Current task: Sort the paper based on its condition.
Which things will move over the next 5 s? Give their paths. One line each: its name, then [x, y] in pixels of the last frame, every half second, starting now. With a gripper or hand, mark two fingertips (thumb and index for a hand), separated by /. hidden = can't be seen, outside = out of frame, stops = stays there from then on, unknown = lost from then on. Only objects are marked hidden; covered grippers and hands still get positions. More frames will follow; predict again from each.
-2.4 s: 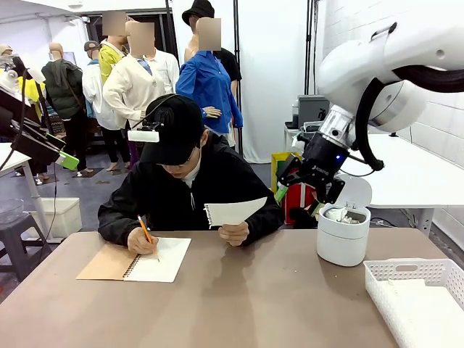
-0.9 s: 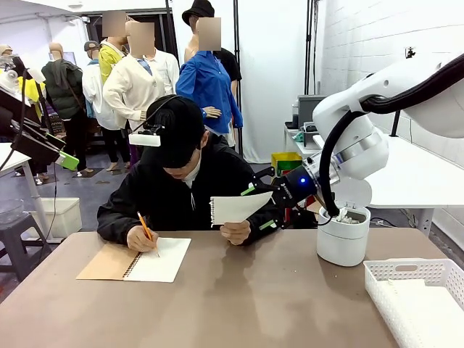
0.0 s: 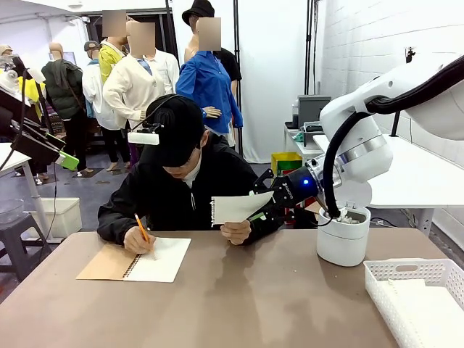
torn white notebook sheet: [239, 208] [239, 209] [241, 211] [254, 198] [288, 181] [322, 179] [359, 181] [369, 181] [377, 193] [409, 228] [432, 265]
orange pencil: [145, 237] [144, 237] [142, 236] [140, 235] [148, 233] [154, 232] [152, 232] [152, 231] [150, 231] [142, 239] [138, 248]
hand on the left: [153, 242]/[150, 249] [152, 241]/[149, 249] [150, 241]/[147, 248] [148, 241]/[145, 248] [156, 239]/[154, 245] [162, 237]/[160, 242] [160, 236]/[158, 243] [161, 235]/[158, 242] [158, 235]/[155, 242] [150, 244]/[147, 251] [146, 254]/[143, 261]
hand on the right: [229, 219]/[224, 223] [229, 219]/[224, 224] [229, 220]/[222, 225] [229, 220]/[220, 227] [206, 233]/[199, 240] [189, 245]/[185, 253] [188, 247]/[185, 255] [188, 247]/[185, 255] [188, 247]/[185, 255] [185, 249]/[181, 258] [182, 251]/[177, 262]
robot's right gripper: [249, 221]/[241, 204] [245, 214]/[244, 214] [244, 210]/[243, 210] [250, 196]/[249, 195] [282, 167]/[282, 167] [318, 169]/[318, 169] [351, 169]/[351, 169] [362, 173]/[362, 173] [364, 178]/[364, 178] [416, 211]/[416, 211] [440, 256]/[440, 256]

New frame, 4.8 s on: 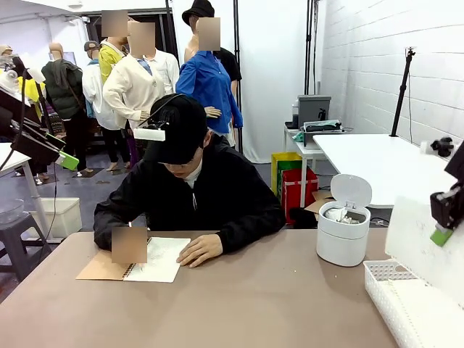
torn white notebook sheet: [431, 255] [433, 279] [430, 281] [426, 289] [425, 292] [424, 294] [424, 298] [425, 302] [428, 313] [429, 318] [429, 318]
orange pencil: [138, 246] [139, 251] [137, 251] [133, 251] [138, 242] [143, 233] [135, 247] [123, 267] stops
hand on the left: [145, 253]/[141, 260] [147, 257]/[144, 263] [144, 256]/[141, 263] [141, 255]/[137, 262] [147, 246]/[144, 253] [152, 236]/[152, 244] [138, 245]/[137, 255] [119, 260]/[117, 270] [122, 249]/[112, 260] outside outside
hand on the right: [182, 251]/[177, 262] [182, 251]/[177, 262] [182, 251]/[177, 262] [182, 251]/[177, 262] [183, 250]/[178, 261] [185, 250]/[179, 260] [186, 249]/[180, 260] [187, 249]/[182, 260] [203, 232]/[199, 243] outside outside
robot's right gripper: [438, 240]/[437, 240] [436, 266]/[436, 266] [436, 268]/[436, 268] [428, 277]/[428, 277] [422, 285]/[422, 285] [418, 281]/[418, 281] [428, 285]/[412, 282] [449, 274]/[412, 270] [462, 269]/[421, 268] [459, 257]/[420, 259] [455, 254]/[419, 259]

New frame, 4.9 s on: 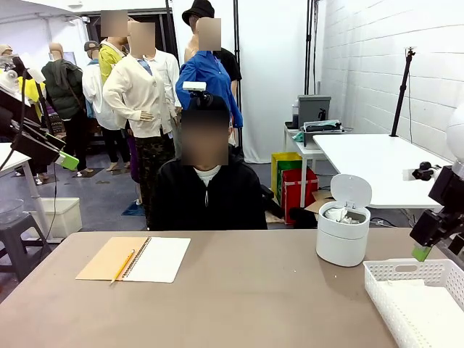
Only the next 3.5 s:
orange pencil: [123, 267] [123, 267] [123, 267] [123, 267] [123, 267] [130, 262] [139, 256] [148, 251]
hand on the left: outside outside outside outside [157, 195]/[154, 202] [157, 209]/[154, 217] [156, 226]/[155, 234] [155, 244]/[155, 252]
hand on the right: outside outside outside outside [210, 201]/[204, 206] [203, 214]/[196, 221] [193, 231]/[186, 239] [183, 248]/[176, 257]
robot's right gripper: [455, 254]/[419, 258] [456, 254]/[420, 259] [422, 249]/[391, 252] [350, 212]/[327, 210] [305, 169]/[285, 168] [281, 144]/[261, 147] [272, 137]/[252, 142] [271, 137]/[251, 143]

